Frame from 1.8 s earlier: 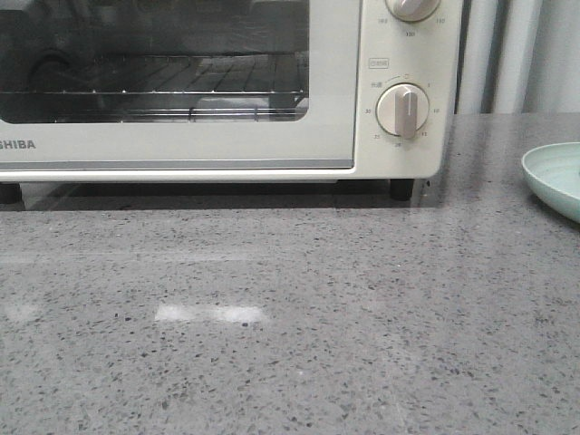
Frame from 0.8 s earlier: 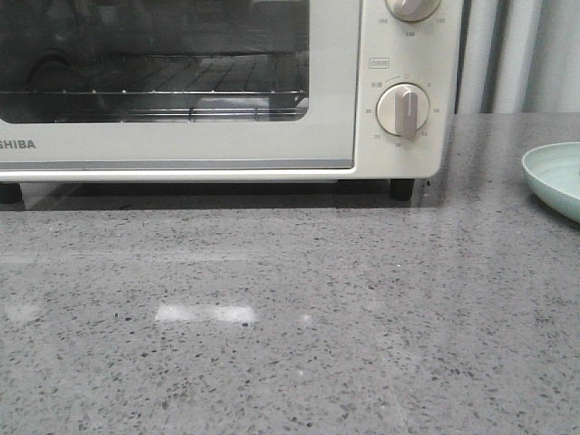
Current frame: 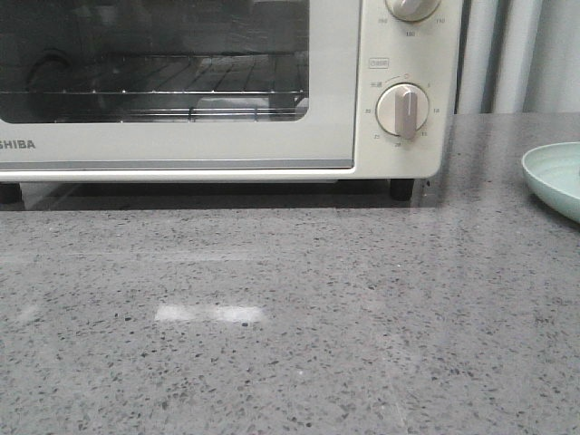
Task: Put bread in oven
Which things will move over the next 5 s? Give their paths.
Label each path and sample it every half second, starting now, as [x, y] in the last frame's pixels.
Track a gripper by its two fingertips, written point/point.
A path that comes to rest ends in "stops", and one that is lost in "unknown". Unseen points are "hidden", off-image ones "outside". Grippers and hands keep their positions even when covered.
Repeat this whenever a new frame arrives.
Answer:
oven door with glass window: [172, 82] [172, 82] [172, 82] [172, 82] [172, 82] [172, 82] [172, 82] [173, 95] [177, 159] [180, 223] [181, 236]

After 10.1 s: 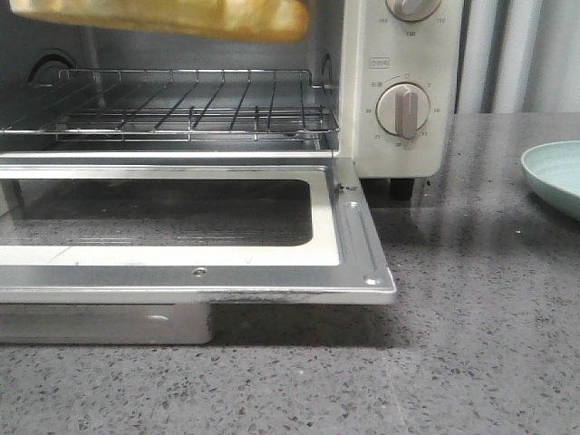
golden croissant bread: [163, 11] [170, 29] [182, 49] [194, 69] [191, 77] [190, 75] [198, 78] stops
black robot gripper: outside outside outside [200, 40]/[161, 25] [195, 54]/[162, 44] [163, 55]/[159, 36] [121, 35]/[140, 18] outside outside outside outside

